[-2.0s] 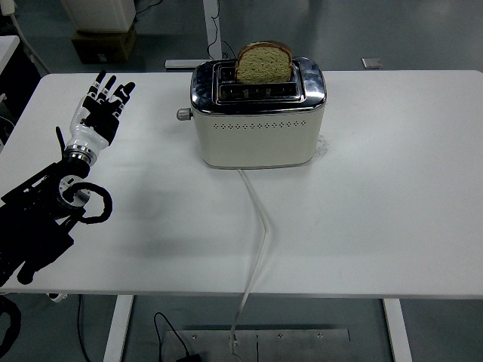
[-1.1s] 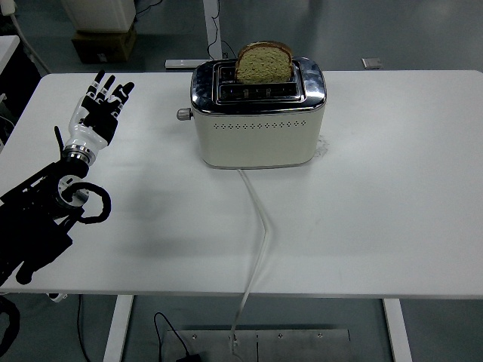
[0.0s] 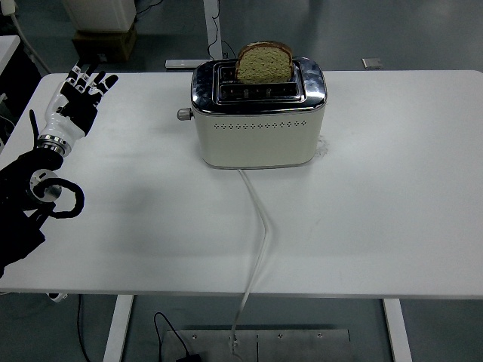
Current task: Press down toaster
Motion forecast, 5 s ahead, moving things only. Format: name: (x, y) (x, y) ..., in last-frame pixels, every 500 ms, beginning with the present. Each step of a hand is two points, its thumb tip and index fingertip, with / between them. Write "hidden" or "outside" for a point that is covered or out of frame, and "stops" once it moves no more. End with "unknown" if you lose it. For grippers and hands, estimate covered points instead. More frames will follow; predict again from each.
black and white robot hand: (117, 77)/(104, 72) (107, 79)/(93, 72) (112, 88)/(96, 74) (113, 94)/(99, 76) (106, 104)/(91, 86) (112, 111)/(97, 89) (117, 118)/(104, 88) (128, 138)/(119, 97) (132, 153)/(126, 107) (137, 163)/(134, 115) (145, 166)/(143, 116)

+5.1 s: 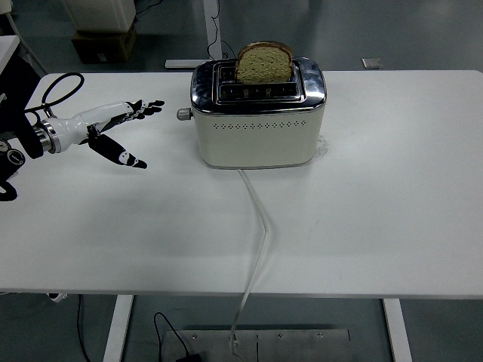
slice of bread: (264, 66) (264, 66) (264, 66) (264, 69) (264, 75) (264, 79) (264, 84) (264, 80) (263, 63) stops
silver toaster lever: (184, 114) (184, 114) (184, 114) (185, 117) (186, 121) (187, 125) (188, 129) (188, 128) (184, 114) stops
black and white robot hand: (146, 166)/(145, 116) (151, 170)/(150, 121) (163, 173)/(161, 123) (166, 178)/(165, 128) (167, 182)/(165, 134) (170, 184)/(166, 137) (171, 190)/(167, 144) (171, 192)/(166, 148) (164, 185)/(157, 145) (140, 134)/(124, 108) (105, 76)/(83, 66)

